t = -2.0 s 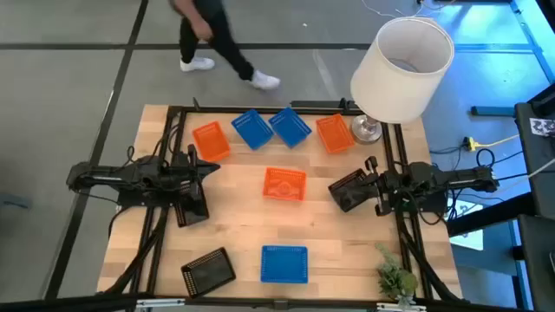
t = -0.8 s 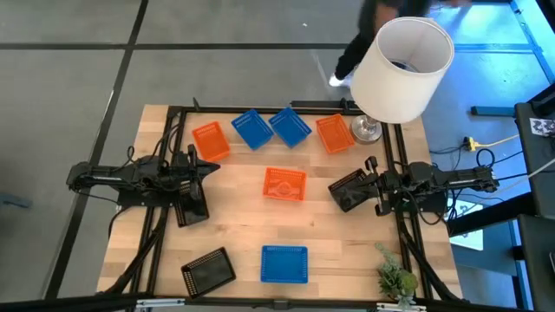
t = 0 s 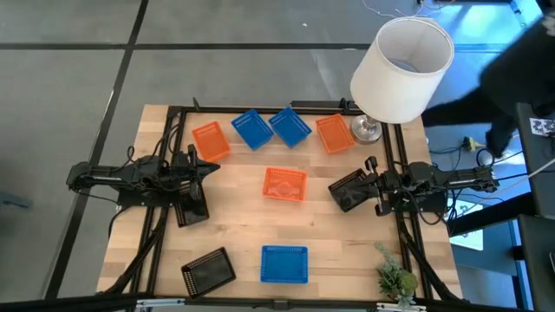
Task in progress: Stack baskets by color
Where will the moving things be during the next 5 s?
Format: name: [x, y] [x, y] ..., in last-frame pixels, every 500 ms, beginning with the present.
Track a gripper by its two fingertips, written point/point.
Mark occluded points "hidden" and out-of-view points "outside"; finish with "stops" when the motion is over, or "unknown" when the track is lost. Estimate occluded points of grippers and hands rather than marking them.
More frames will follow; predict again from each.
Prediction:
robot's left gripper: [219, 166]/[219, 166] [210, 161]/[210, 161] [203, 185]/[203, 185] [200, 200]/[200, 200] [202, 197]/[203, 199] [215, 214]/[214, 219] [215, 241]/[215, 246] [217, 254]/[216, 259] [218, 255]/[218, 261] [215, 250]/[216, 256] [221, 252]/[222, 257]
robot's right gripper: [351, 188]/[351, 187] [351, 188]/[351, 187] [353, 179]/[353, 178] [354, 175]/[354, 174] [350, 175]/[350, 174] [349, 170]/[349, 169] [343, 163]/[343, 162] stops

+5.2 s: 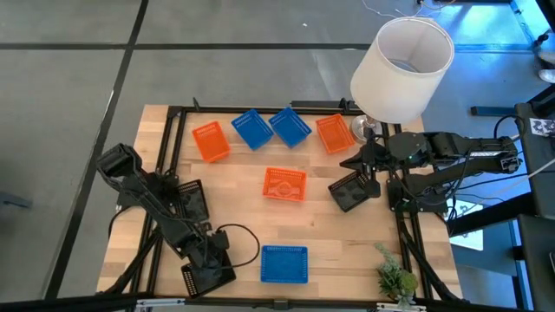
black plastic basket: [208, 272] [215, 265] [194, 223] [191, 203] [199, 203] [206, 206] stops
black plastic basket: [190, 204] [190, 204] [190, 204] [190, 204] [199, 205] [206, 206] stops
robot's left gripper: [220, 255]/[221, 259] [225, 243]/[225, 243] [189, 203]/[189, 203] [175, 184]/[175, 184] [184, 187]/[184, 187] [192, 194]/[193, 194] [191, 192]/[195, 191] [208, 175]/[211, 177] stops
robot's right gripper: [340, 166]/[340, 165] [340, 166]/[340, 165] [341, 173]/[341, 172] [341, 174]/[341, 174] [341, 174]/[341, 174] [341, 174]/[341, 174] [341, 174]/[341, 173] [344, 181]/[344, 180] [345, 190]/[346, 185] [333, 198]/[339, 193] [331, 203]/[336, 198]

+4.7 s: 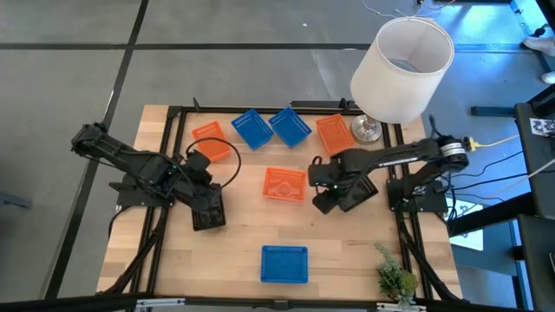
black plastic basket: [207, 206] [207, 206] [207, 206] [207, 206] [207, 206] [207, 206] [225, 195] [229, 192] [231, 191] [232, 191] [242, 182]
black plastic basket: [207, 207] [207, 207] [207, 207] [207, 207] [207, 207] [207, 207] [225, 195] [229, 192] [231, 192] [232, 192] [242, 183]
black plastic basket: [352, 191] [352, 191] [351, 189] [348, 180] [337, 170] [317, 159] [303, 157] [286, 163] [269, 171] [251, 179] [249, 178]
robot's left gripper: [210, 174]/[213, 176] [210, 174]/[213, 177] [210, 175]/[213, 178] [205, 187]/[208, 190] [186, 212]/[187, 216] [188, 222]/[189, 225] [215, 203]/[216, 207] [212, 206]/[213, 209] [190, 190]/[192, 193] [184, 184]/[186, 187] [184, 184]/[186, 187]
robot's right gripper: [330, 204]/[336, 198] [334, 200]/[339, 195] [330, 199]/[335, 193] [330, 194]/[330, 194] [323, 184]/[323, 184] [303, 179]/[303, 179] [292, 177]/[292, 177] [274, 178]/[274, 178] [249, 190]/[249, 190] [240, 204]/[240, 204] [249, 198]/[249, 198]

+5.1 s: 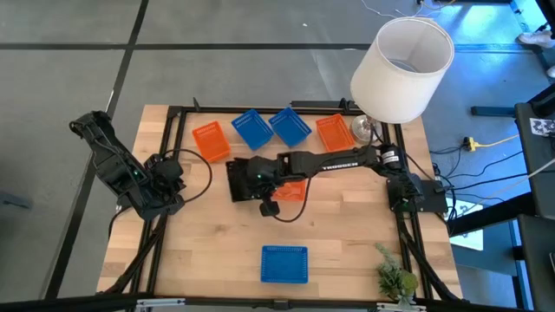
black plastic basket: [245, 179] [244, 179] [248, 178] [249, 176] [251, 174] stops
black plastic basket: [245, 180] [244, 180] [248, 179] [249, 177] [251, 175] stops
black plastic basket: [249, 178] [245, 162] [249, 174] [249, 174] [251, 172] stops
robot's left gripper: [184, 184]/[186, 187] [185, 184]/[186, 187] [185, 184]/[186, 187] [184, 184]/[186, 187] [184, 184]/[186, 188] [185, 182]/[186, 186] [185, 182]/[186, 186] [185, 182]/[186, 186] [185, 182]/[186, 186] [187, 182]/[189, 186] [190, 174]/[193, 178]
robot's right gripper: [249, 197]/[249, 197] [235, 180]/[235, 180] [239, 189]/[239, 189] [239, 190]/[239, 189] [241, 180]/[241, 180] [245, 178]/[245, 178] [245, 177]/[246, 176] [245, 176]/[246, 173] [244, 175]/[245, 171] [276, 173]/[276, 168] [291, 197]/[290, 194]

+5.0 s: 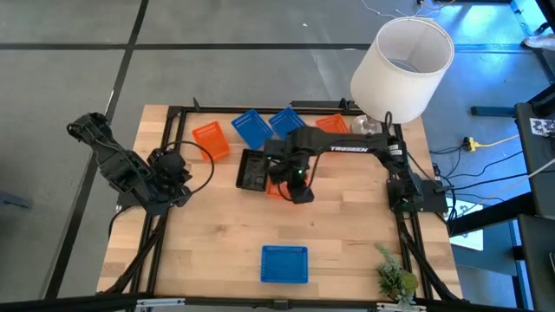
orange plastic basket: [287, 184] [287, 184] [287, 184] [291, 180] [312, 161] [333, 142] [340, 135] [337, 137] [334, 138] stops
robot's left gripper: [190, 174]/[193, 178] [190, 174]/[192, 178] [190, 174]/[192, 178] [190, 174]/[192, 178] [190, 174]/[192, 178] [191, 173]/[193, 177] [196, 159]/[198, 162] [195, 157]/[197, 160] [195, 157]/[197, 161] [190, 157]/[193, 159] [210, 146]/[212, 148]
robot's right gripper: [291, 197]/[290, 194] [287, 200]/[287, 195] [289, 202]/[289, 198] [289, 199]/[289, 198] [297, 169]/[298, 169] [319, 142]/[319, 142] [327, 135]/[327, 135] [324, 145]/[324, 145] [322, 143]/[324, 142] [315, 126]/[317, 125] [314, 113]/[316, 111]

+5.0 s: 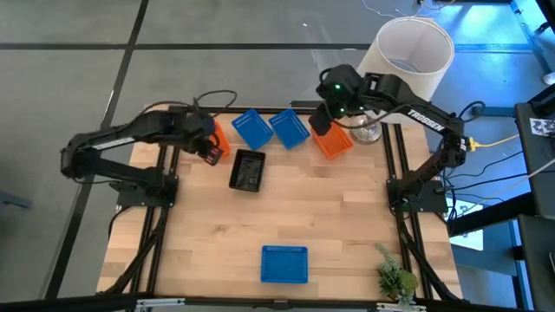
orange plastic basket: [332, 139] [332, 139] [332, 139] [332, 139] [332, 139] [332, 139] [332, 139] [332, 139] [331, 138] [331, 146] [328, 159]
orange plastic basket: [332, 140] [332, 140] [332, 140] [332, 140] [332, 140] [332, 140] [332, 140] [332, 139] [331, 139] [331, 146] [328, 160]
orange plastic basket: [211, 141] [211, 141] [211, 141] [211, 142] [218, 136] [240, 120] [271, 106] [264, 98] [260, 96] stops
robot's left gripper: [210, 146]/[212, 148] [218, 151]/[219, 154] [222, 152]/[223, 155] [224, 153]/[225, 155] [224, 152]/[224, 152] [255, 129]/[255, 129] [280, 123]/[280, 123] [268, 112]/[268, 112] [265, 112]/[265, 112] stops
robot's right gripper: [314, 113]/[316, 111] [315, 113]/[317, 111] [315, 114]/[317, 112] [315, 114]/[317, 112] [316, 113]/[318, 111] [333, 107]/[335, 104] [343, 123]/[345, 122] [327, 135]/[328, 134] [330, 145]/[332, 144] [328, 161]/[330, 160] [319, 182]/[320, 180]

